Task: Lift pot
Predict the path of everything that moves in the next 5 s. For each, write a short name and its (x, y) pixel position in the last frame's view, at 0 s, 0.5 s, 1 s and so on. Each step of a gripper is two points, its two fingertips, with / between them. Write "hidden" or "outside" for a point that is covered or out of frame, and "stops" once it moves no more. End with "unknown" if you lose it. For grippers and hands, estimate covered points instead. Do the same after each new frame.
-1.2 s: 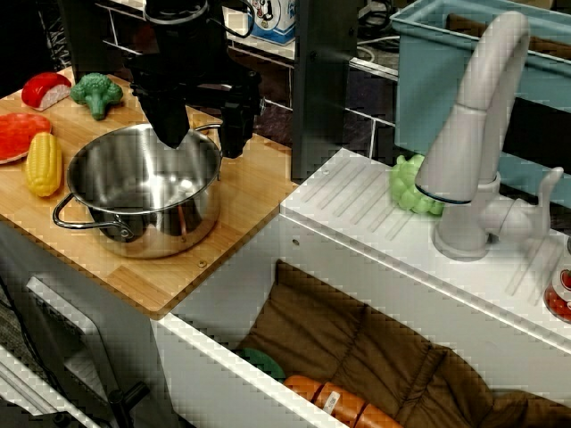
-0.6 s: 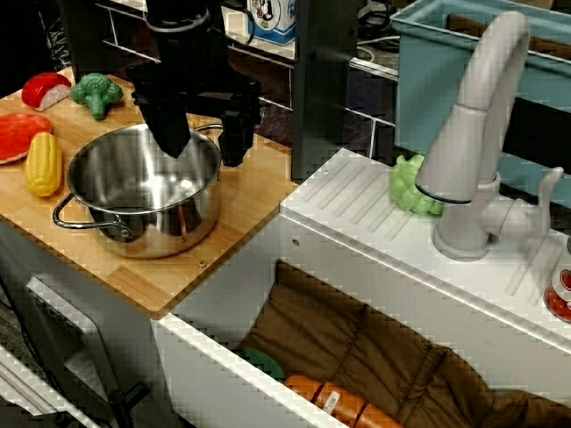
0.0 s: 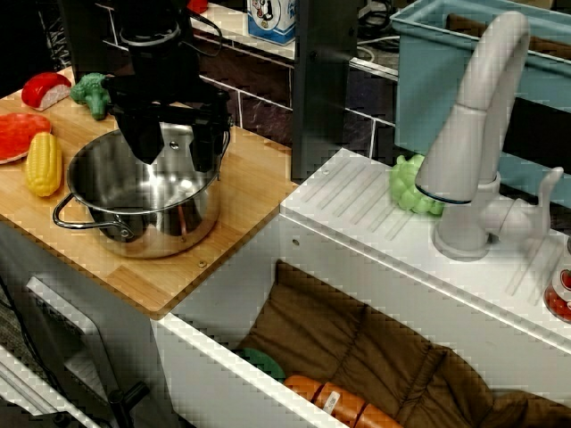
stainless steel pot: (144, 190) (144, 190) (144, 190) (144, 190) (144, 191) (143, 190) (134, 193) (124, 198) (114, 202) (105, 201) (96, 194)
black gripper: (148, 162)/(203, 170) (151, 172)/(207, 181) (168, 195)/(222, 210) (171, 208)/(224, 224) (168, 210)/(222, 228) (153, 215)/(207, 233) (154, 219)/(198, 235) (160, 221)/(191, 235) (166, 224)/(185, 235) (163, 217)/(178, 228) (153, 204)/(170, 217)

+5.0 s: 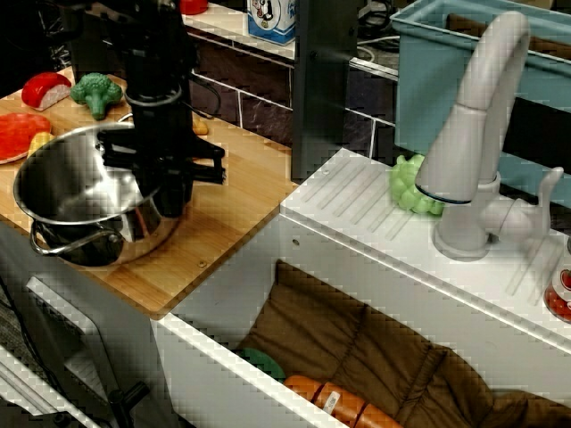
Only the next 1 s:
stainless steel pot: (96, 194) (88, 170) (83, 154)
black gripper: (153, 204)/(170, 217) (147, 177)/(166, 190) (144, 160)/(165, 174)

